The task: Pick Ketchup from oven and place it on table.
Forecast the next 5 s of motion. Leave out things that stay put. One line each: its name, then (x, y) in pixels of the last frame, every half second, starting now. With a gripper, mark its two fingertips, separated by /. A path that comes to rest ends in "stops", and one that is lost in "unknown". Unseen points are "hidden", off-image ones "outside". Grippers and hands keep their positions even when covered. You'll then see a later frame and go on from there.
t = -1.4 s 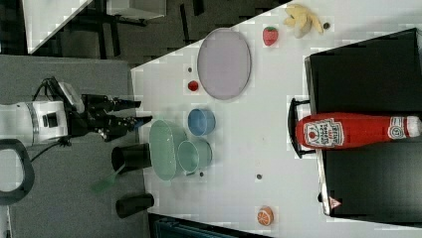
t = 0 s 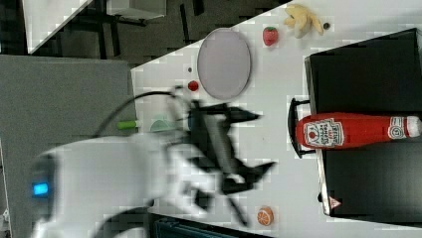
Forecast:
red ketchup bottle: (356, 130) (356, 130) (355, 130) (340, 122) (326, 114) (266, 104) (165, 93) (179, 112) (220, 128) (250, 130) (263, 132)
black robot gripper: (261, 116)/(276, 162) (293, 115)/(302, 156) (321, 114)/(325, 150) (308, 108)/(313, 146) (296, 103)/(302, 143) (244, 100)/(254, 134) (155, 99)/(172, 121) (173, 118)/(187, 134) (214, 133)/(224, 147) (243, 135)/(252, 151) (227, 129)/(238, 148)

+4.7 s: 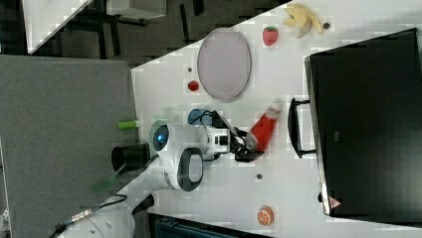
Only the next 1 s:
black robot gripper: (255, 136)/(264, 153) (204, 123)/(218, 143) (157, 111)/(175, 134)

